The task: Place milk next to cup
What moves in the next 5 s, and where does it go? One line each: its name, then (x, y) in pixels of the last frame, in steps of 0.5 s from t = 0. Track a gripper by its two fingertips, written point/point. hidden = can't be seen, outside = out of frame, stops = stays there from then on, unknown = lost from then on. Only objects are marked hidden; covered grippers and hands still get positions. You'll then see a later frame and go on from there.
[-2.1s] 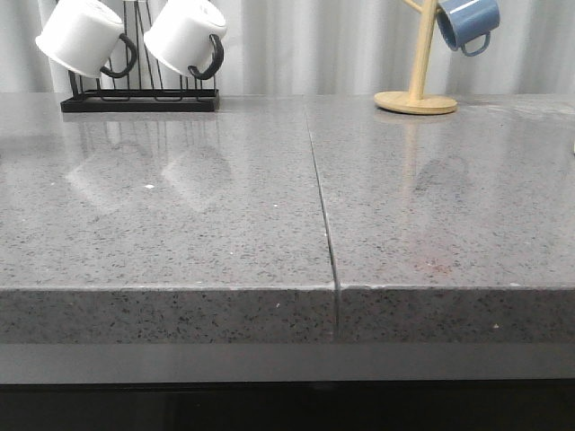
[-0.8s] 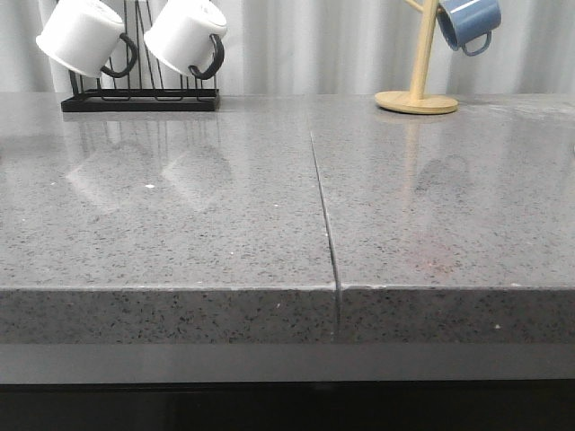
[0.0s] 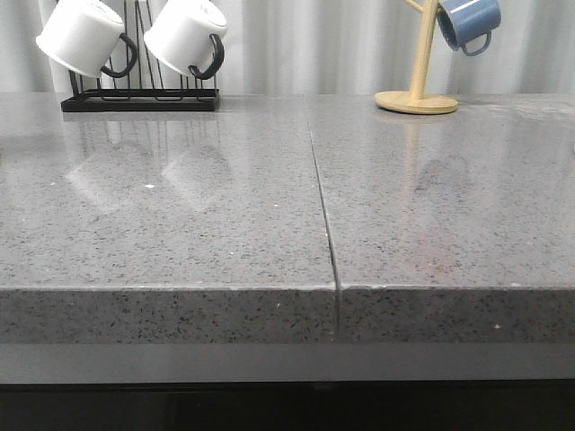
white HOME mug: hidden hidden hidden hidden hidden (555, 66) (364, 69) (335, 106) (330, 116) stops
robot's right gripper: outside outside outside outside outside outside (406, 73)/(410, 72) (371, 110)/(374, 110) (367, 115)/(387, 112) (423, 90)/(432, 89) outside

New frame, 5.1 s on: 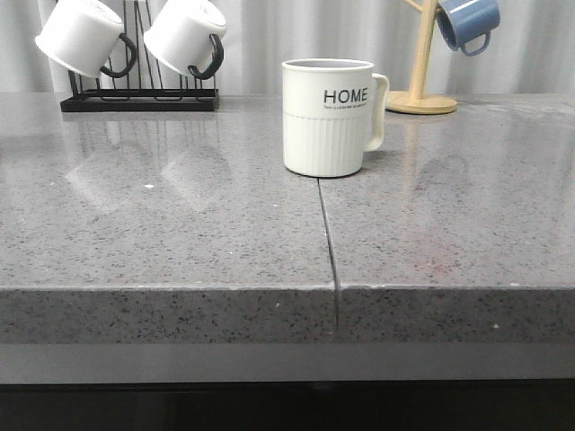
blue and white milk carton: hidden hidden hidden hidden hidden hidden hidden hidden hidden (199, 63) (211, 68)
robot's left gripper: outside outside outside outside outside outside outside outside outside outside (223, 11)/(264, 4)

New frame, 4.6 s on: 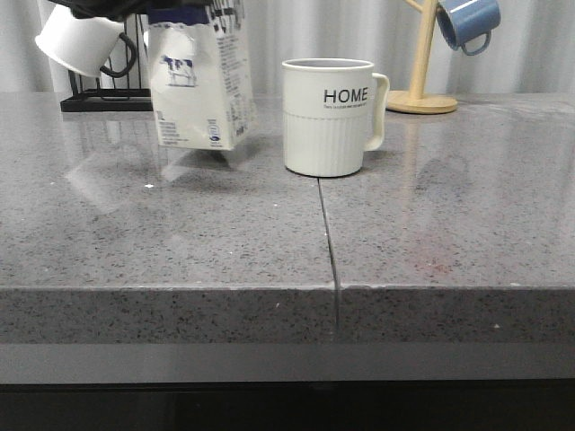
blue and white milk carton: (199, 63) (214, 69) (228, 76) (234, 78) stops
robot's left gripper: outside (222, 12)/(263, 4) (209, 11)/outside outside outside outside stops

